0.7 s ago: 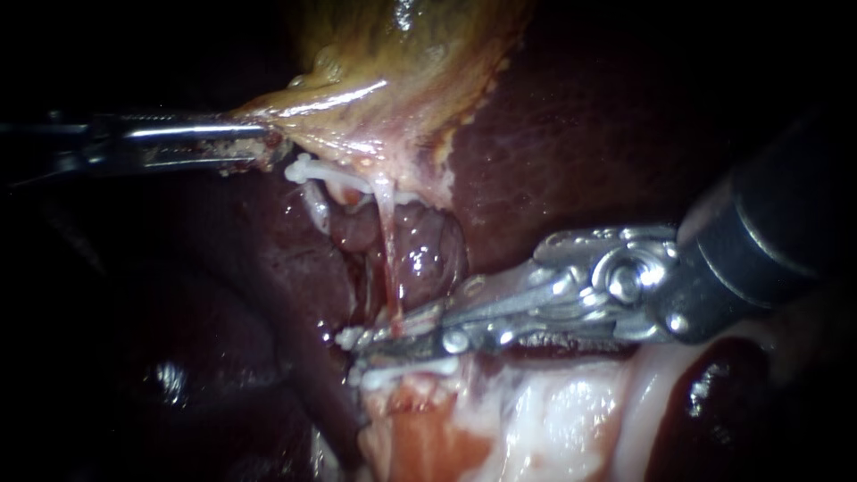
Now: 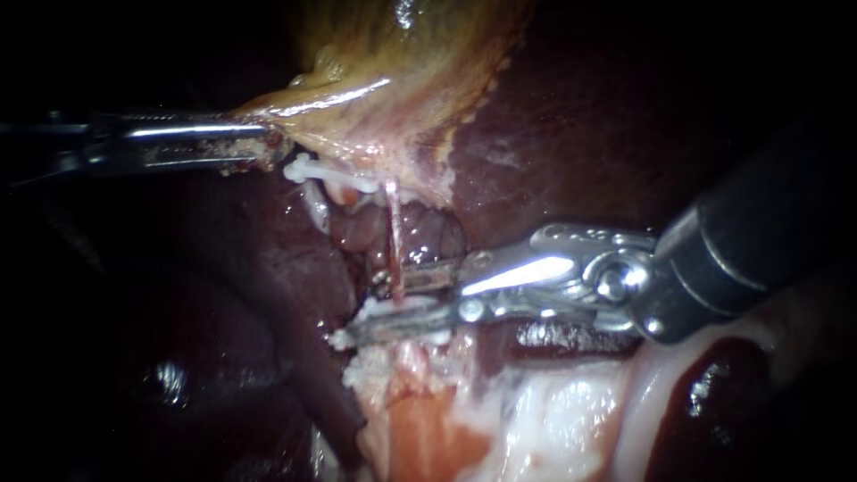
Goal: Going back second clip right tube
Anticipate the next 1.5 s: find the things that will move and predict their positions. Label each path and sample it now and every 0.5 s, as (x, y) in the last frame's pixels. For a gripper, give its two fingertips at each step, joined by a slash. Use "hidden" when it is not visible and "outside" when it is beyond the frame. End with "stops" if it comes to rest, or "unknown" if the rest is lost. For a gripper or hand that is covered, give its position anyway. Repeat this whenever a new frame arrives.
white surgical clip: (400, 313) (411, 313) (408, 316) (419, 323)
yellow-green gallbladder: (394, 87) (394, 87) (394, 88) (414, 96)
left gripper: (284, 133)/(281, 154) (283, 134)/(280, 155) (283, 134)/(280, 155) (335, 167)/(329, 187)
right gripper: (371, 281)/(349, 333) (412, 257)/(396, 329) (506, 228)/(502, 312) (520, 226)/(516, 312)

